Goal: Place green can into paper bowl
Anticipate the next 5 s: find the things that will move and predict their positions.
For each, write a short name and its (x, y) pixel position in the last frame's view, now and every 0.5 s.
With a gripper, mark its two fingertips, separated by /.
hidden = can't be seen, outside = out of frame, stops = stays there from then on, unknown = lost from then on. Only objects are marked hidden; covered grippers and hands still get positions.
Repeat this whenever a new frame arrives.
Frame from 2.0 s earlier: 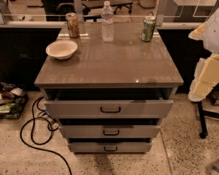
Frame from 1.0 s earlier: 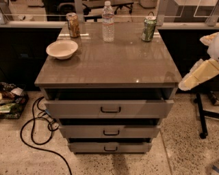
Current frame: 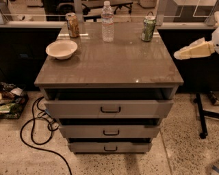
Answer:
robot gripper: (176, 56)/(176, 54) (175, 55)/(175, 52) (169, 46)/(170, 43) (164, 38)/(167, 35) (157, 32)/(161, 29) (151, 28)/(155, 25) (146, 26)/(151, 24) (140, 27)/(146, 23) (138, 28)/(144, 23) (138, 29)/(144, 24) (141, 27)/(144, 24)

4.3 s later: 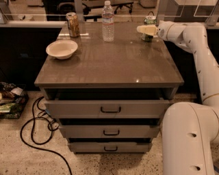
green can: (148, 29) (148, 28) (147, 28) (146, 28) (145, 27) (150, 22) (148, 23) (141, 26) (130, 26) (117, 27) (102, 29)
robot gripper: (138, 29)/(144, 24) (140, 28)/(144, 24) (141, 27)/(144, 24) (140, 27)/(143, 24) (140, 26)/(142, 23) (143, 21)/(146, 18) (141, 23)/(144, 19) (133, 27)/(137, 22) (122, 27)/(125, 22) (109, 27)/(111, 22) (95, 28)/(97, 23)

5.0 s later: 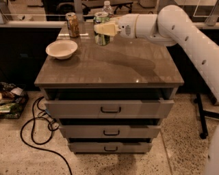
green can: (102, 29) (91, 30) (83, 31) (80, 31) (75, 31) (68, 32) (63, 35) (61, 39) (61, 41) (61, 41) (60, 42)
robot gripper: (95, 28)/(97, 23) (84, 29)/(86, 24) (76, 30)/(79, 25) (73, 31)/(75, 26) (68, 31)/(70, 26) (61, 32)/(63, 27) (56, 35)/(59, 30) (55, 39)/(57, 34) (55, 41)/(57, 36) (54, 41)/(56, 36) (53, 42)/(55, 37)

